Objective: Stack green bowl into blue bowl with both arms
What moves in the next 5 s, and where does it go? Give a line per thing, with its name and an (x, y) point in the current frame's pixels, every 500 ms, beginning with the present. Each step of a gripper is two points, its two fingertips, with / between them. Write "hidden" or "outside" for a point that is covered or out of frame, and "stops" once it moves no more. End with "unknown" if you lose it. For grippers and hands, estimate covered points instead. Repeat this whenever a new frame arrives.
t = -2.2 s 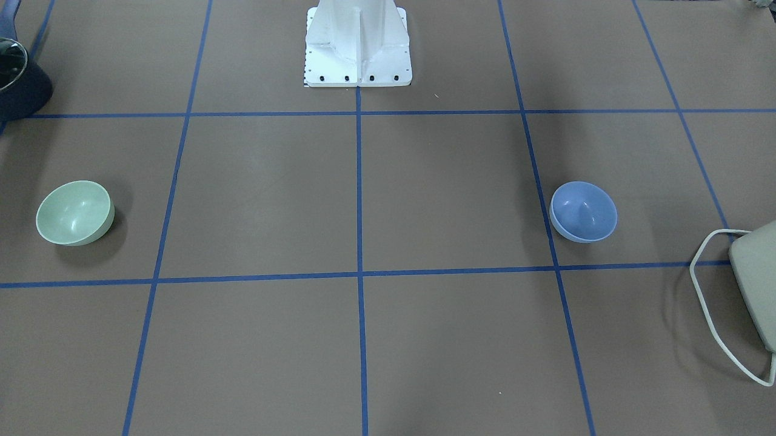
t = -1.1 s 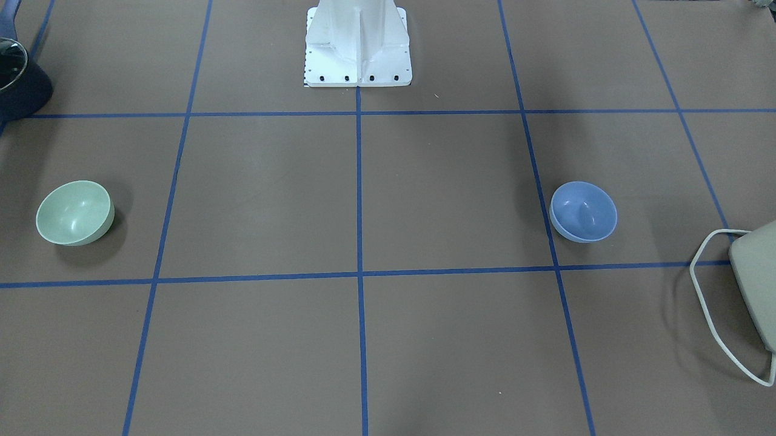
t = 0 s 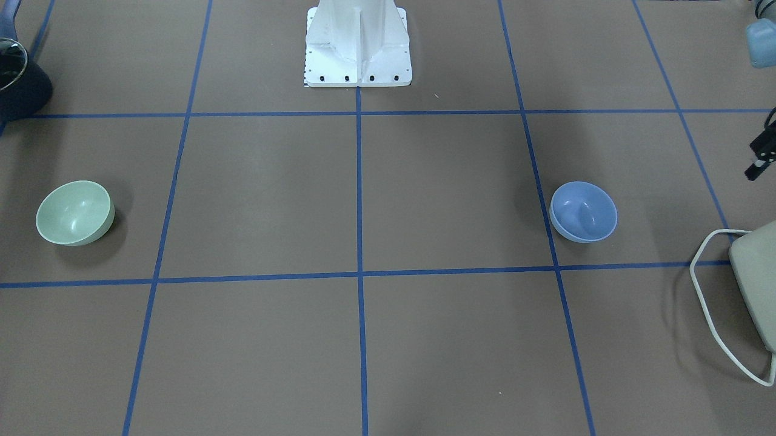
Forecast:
blue bowl: (583, 212) (583, 212) (578, 209) (570, 205) (549, 201) (477, 199) (406, 185) (350, 175) (349, 180) stops
robot's left gripper: outside/(752, 178) (676, 200)/(635, 197) (634, 208)/(598, 206) (611, 213)/(598, 212) (587, 206)/(585, 206) (500, 201)/(498, 201) (407, 174)/(405, 174) (382, 179)/(380, 179) (382, 183)/(380, 183) (384, 184)/(381, 184) (396, 185)/(372, 186)

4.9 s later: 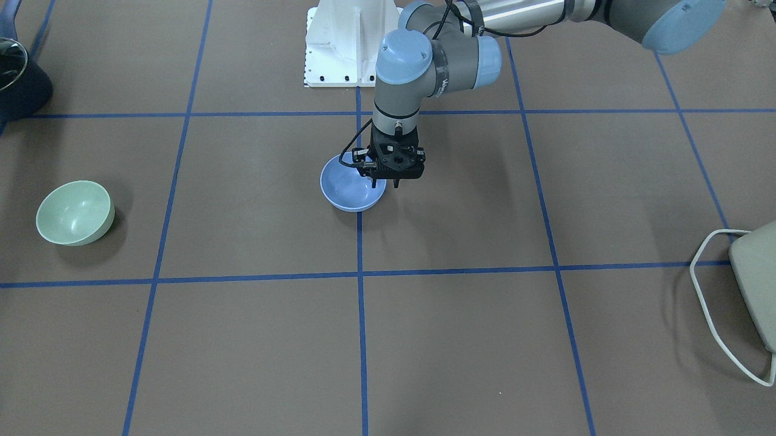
green bowl: (75, 213) (75, 213) (75, 213) (75, 213) (75, 213) (75, 213) (75, 213) (75, 213) (77, 211) (126, 207) (207, 202)
robot's left gripper: (392, 186)/(376, 186) (429, 179)/(385, 178) (571, 170)/(520, 164) outside/(736, 154) outside outside stops
robot's right gripper: outside outside outside outside (3, 174)/outside (49, 207)/outside (50, 218)/(14, 225) (48, 216)/(22, 221) (48, 217)/(39, 218) (51, 211)/(48, 211) (123, 203)/(121, 204)

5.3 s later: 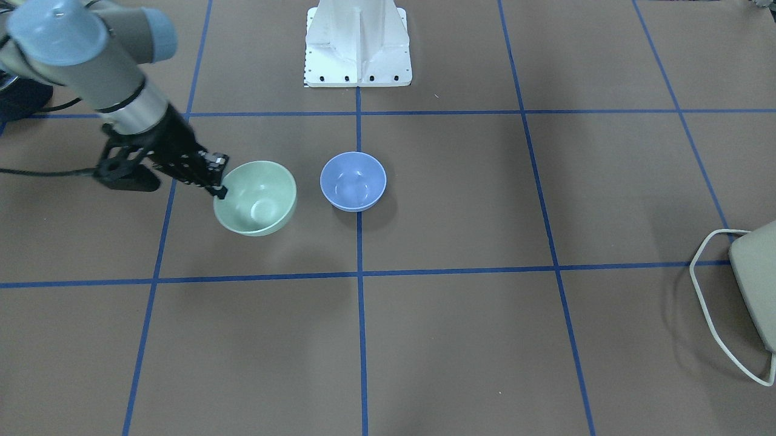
green bowl: (255, 199) (310, 181) (347, 170) (349, 173) stops
robot's right gripper: (222, 195)/(220, 195) (305, 168)/(303, 168) (317, 160)/(315, 160) (326, 167)/(324, 167) (323, 171)/(321, 171) (322, 172)/(320, 171) (323, 171)/(321, 170) (325, 171)/(320, 171) (337, 173)/(299, 168) (269, 203)/(221, 199) (97, 230)/(39, 232)

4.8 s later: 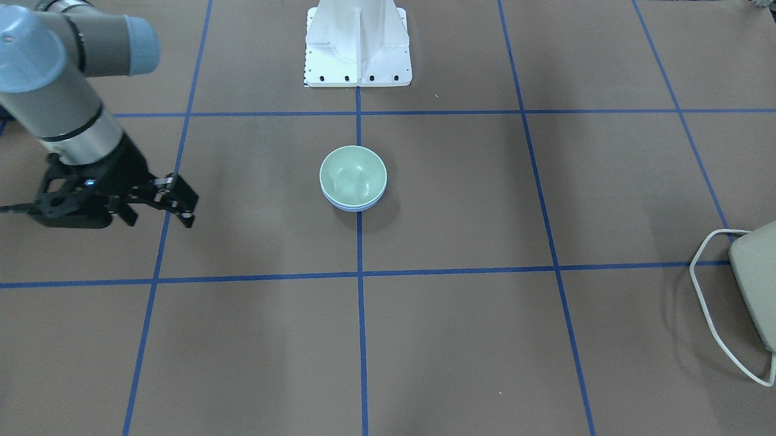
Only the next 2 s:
robot's right gripper: (191, 223)/(139, 221) (2, 217)/outside outside outside outside

